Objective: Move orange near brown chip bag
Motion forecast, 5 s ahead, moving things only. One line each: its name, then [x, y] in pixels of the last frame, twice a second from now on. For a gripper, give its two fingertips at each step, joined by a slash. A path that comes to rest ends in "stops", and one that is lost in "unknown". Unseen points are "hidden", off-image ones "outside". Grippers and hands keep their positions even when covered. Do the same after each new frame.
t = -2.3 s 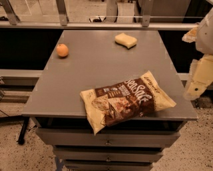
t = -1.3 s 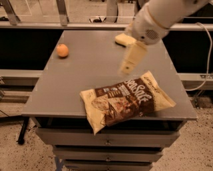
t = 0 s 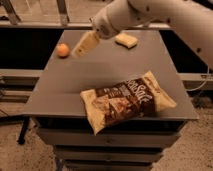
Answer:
orange: [63, 50] [63, 50] [63, 50] [63, 50] [63, 50] [62, 50] [65, 48] [73, 48] [82, 49] [89, 50] [91, 54]
robot gripper: [74, 55]/[92, 25] [63, 51]/[80, 30] [55, 52]/[70, 34] [53, 56]/[66, 38] [52, 58]/[65, 40] [54, 58]/[63, 44] [59, 52]/[64, 45] [68, 53]/[73, 45] [77, 54]/[82, 45] [83, 56]/[88, 46] [86, 60]/[91, 50]

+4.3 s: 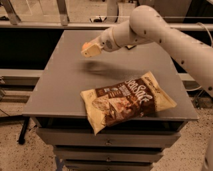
orange: [88, 49] [90, 53] [92, 57] [93, 61] [92, 66] [92, 70] [91, 73] [93, 73] [97, 70] [95, 73] [97, 73]
robot gripper: [83, 54]/[88, 45] [85, 58]/[90, 49] [88, 63]/[92, 53] [89, 68]/[93, 57] [88, 73]/[92, 62] [88, 77]/[92, 65] [88, 80]/[91, 69] [89, 84]/[92, 68] [94, 89]/[96, 60] [95, 89]/[98, 59] [97, 89]/[100, 59]

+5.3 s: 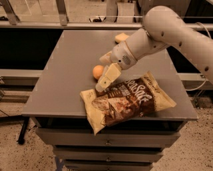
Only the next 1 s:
orange: [99, 72] [96, 71] [93, 71]
robot gripper: [98, 89]/[101, 59] [109, 77]/[112, 46] [120, 65]/[124, 32]

